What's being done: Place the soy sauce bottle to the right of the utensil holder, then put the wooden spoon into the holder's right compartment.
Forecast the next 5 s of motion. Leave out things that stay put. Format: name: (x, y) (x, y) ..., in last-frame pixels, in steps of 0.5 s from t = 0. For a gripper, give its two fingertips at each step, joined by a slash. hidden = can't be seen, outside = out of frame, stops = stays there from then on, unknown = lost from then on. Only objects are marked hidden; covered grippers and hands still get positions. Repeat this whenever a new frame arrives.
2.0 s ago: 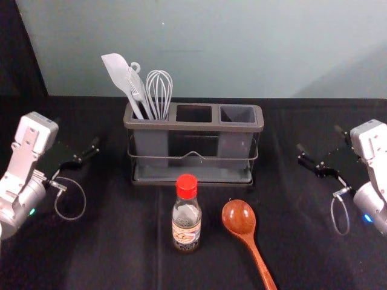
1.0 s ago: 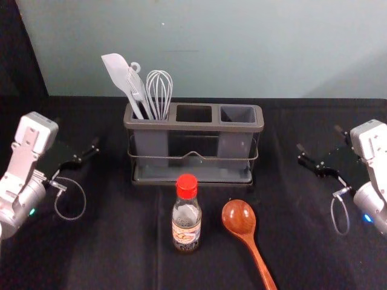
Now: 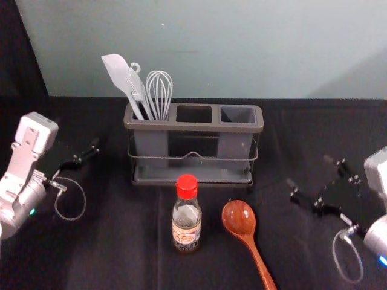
soy sauce bottle with red cap: (186, 216) (186, 216) (186, 216) (186, 216) (186, 216) (187, 214) (199, 204) (252, 186) (308, 169) (295, 148) (282, 142)
robot's right gripper: (291, 184)/(325, 161) (253, 206)/(284, 179) (204, 219)/(233, 184) (177, 209)/(206, 174) (166, 203)/(195, 171) (171, 192)/(189, 173) (181, 177)/(193, 163) (253, 157)/(267, 147) (312, 136)/(326, 129) (296, 119)/(310, 113) (281, 111)/(294, 105)

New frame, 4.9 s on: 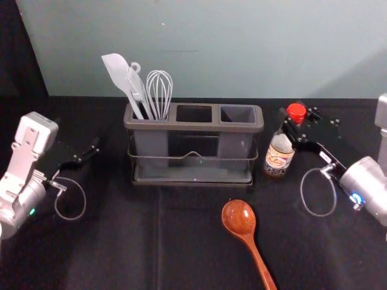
soy sauce bottle with red cap: (283, 143) (278, 138) (275, 140) stops
robot's right gripper: (284, 112)/(297, 106) (279, 109)/(291, 103) (274, 109)/(289, 103) (276, 101)/(310, 86) (276, 104)/(316, 83) (246, 142)/(284, 117) (221, 181)/(255, 156) stops

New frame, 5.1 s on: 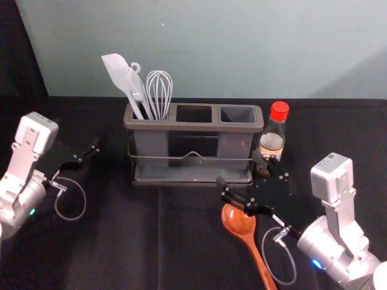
wooden spoon: (249, 240) (249, 240) (249, 240) (249, 240) (249, 240) (249, 240) (249, 240) (249, 240) (249, 239) (251, 234) (268, 226)
robot's right gripper: (221, 181)/(255, 155) (223, 191)/(258, 167) (225, 210)/(259, 187) (225, 219)/(259, 199) (224, 227)/(257, 207) (224, 229)/(256, 209) (224, 229)/(255, 208) (222, 227)/(253, 207) (224, 226)/(252, 207) (225, 220)/(252, 202) (234, 212)/(260, 188)

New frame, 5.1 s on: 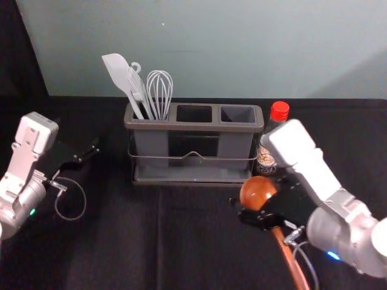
wooden spoon: (273, 225) (280, 194) (286, 169) (284, 168) (280, 158) (263, 108) (246, 59) (242, 61) (239, 63) (238, 74) (237, 87)
robot's right gripper: (244, 206)/(272, 182) (266, 165)/(301, 140) (256, 148)/(296, 121) (255, 148)/(295, 122) (255, 142)/(296, 116) (233, 80)/(273, 48) (219, 42)/(256, 8) (220, 20)/outside (220, 34)/(258, 10) (221, 60)/(257, 39) (222, 72)/(258, 53)

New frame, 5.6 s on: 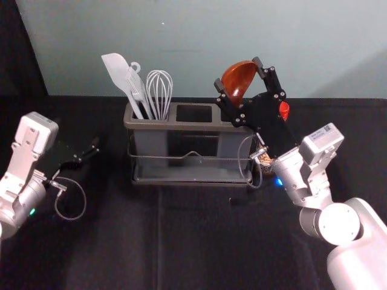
wooden spoon: (235, 103) (237, 106) (234, 109) (229, 110) stops
robot's right gripper: (220, 81)/(255, 61) (218, 85)/(256, 62) (217, 80)/(260, 56) (239, 54)/(288, 27) (305, 44)/(358, 17) (329, 91)/(375, 68) (333, 128)/(374, 110) (320, 139)/(358, 123) (318, 132)/(357, 118) stops

